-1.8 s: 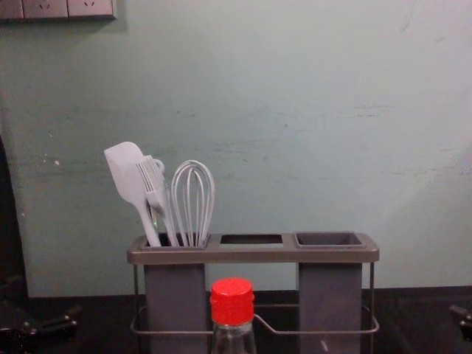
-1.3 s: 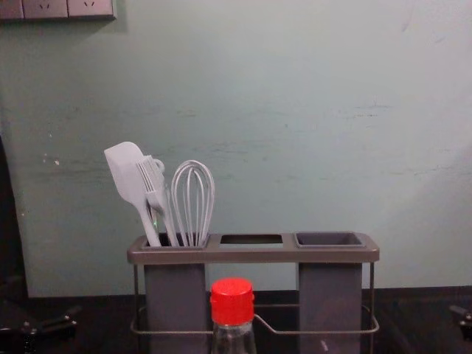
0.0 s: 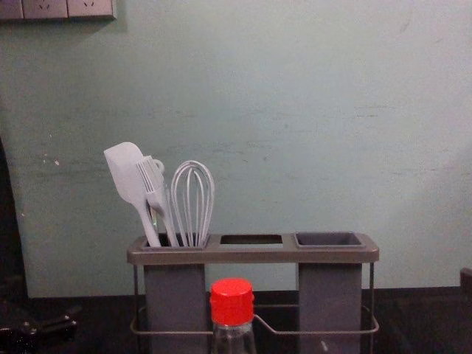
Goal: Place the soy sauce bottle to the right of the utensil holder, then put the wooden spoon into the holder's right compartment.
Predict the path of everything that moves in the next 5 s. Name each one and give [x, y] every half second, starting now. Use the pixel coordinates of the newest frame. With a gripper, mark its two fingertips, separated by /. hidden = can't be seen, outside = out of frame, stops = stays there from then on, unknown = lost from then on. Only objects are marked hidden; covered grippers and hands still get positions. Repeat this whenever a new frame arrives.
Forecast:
soy sauce bottle with red cap: [233, 319] [233, 319] [233, 319] [233, 319] [233, 319] [233, 319] [240, 316] [248, 313] [255, 310] [380, 301] [460, 298]
robot's right gripper: [469, 282]/outside [374, 322]/[416, 272] [265, 343]/[307, 280] [217, 334]/[265, 281] [188, 338]/[240, 286] [187, 337]/[240, 285] [196, 326]/[231, 292] [206, 318]/[225, 298] [229, 284]/[248, 264] [367, 255]/[383, 237] [464, 239]/outside

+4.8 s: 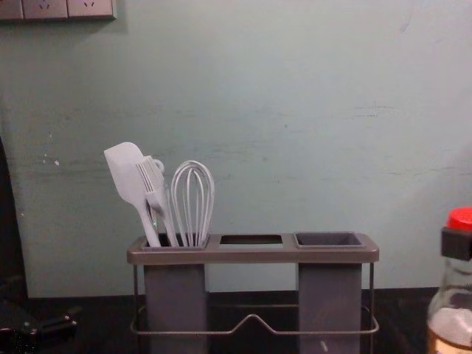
soy sauce bottle with red cap: [455, 296] [461, 297] [439, 291] [416, 293] [414, 296] stops
robot's right gripper: [442, 244]/[457, 227] [463, 237]/outside [424, 227]/[440, 217] [400, 237]/[415, 228] [399, 242]/[415, 233] [390, 246]/[423, 227] [388, 247]/[428, 225] [403, 193]/[448, 163] [347, 197]/[392, 160] outside/[342, 321] outside

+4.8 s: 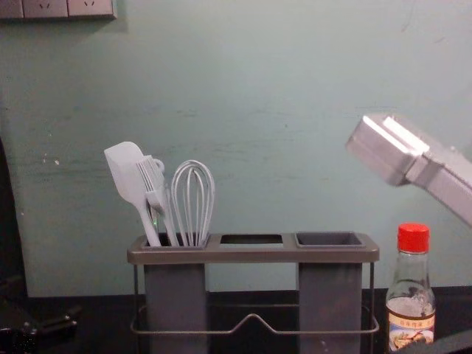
robot's right gripper: outside outside outside outside outside outside outside outside outside/[321, 349] outside/[321, 349] outside/[325, 349]

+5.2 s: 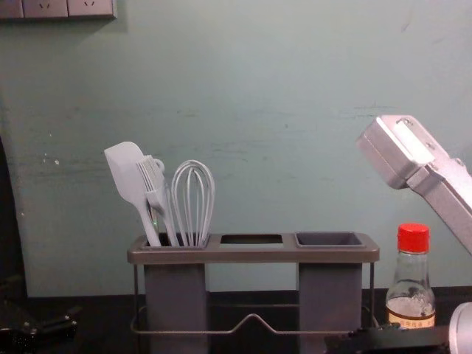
wooden spoon: hidden hidden hidden hidden hidden hidden hidden hidden [291, 349] [316, 276] [346, 185]
robot's right gripper: outside/[329, 346] outside outside outside outside outside outside outside outside [250, 313]/[300, 277] [273, 133]/[329, 110]

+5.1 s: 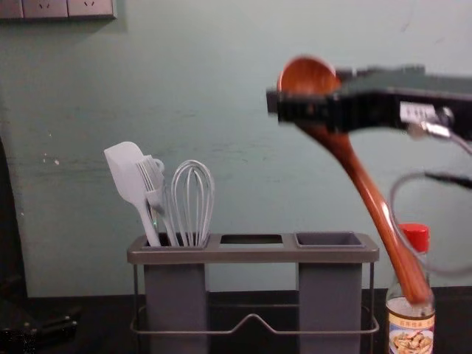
wooden spoon: [353, 167] [325, 128] [304, 124] [293, 141] [291, 149] [299, 157] [311, 182] [323, 208] [321, 224] [310, 231] [303, 233]
robot's right gripper: [274, 102]/[330, 81] [261, 55]/[314, 33] [244, 79]/[288, 56] [235, 102]/[275, 79] [231, 115]/[271, 92] [249, 116]/[290, 93] [279, 123]/[320, 98] [292, 168]/[334, 143] [290, 192]/[332, 166] [288, 193]/[333, 165] [290, 185]/[340, 152]

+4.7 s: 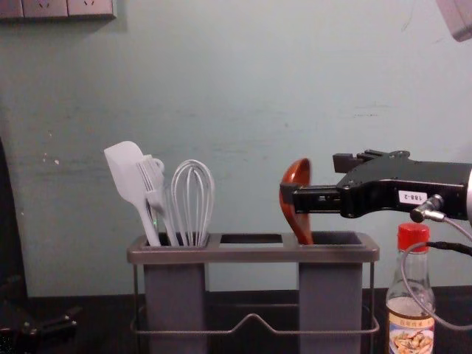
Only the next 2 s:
robot's right gripper: [287, 194]/[336, 164] [301, 172]/[353, 138] [355, 206]/[425, 172] [403, 292]/outside [437, 332]/outside

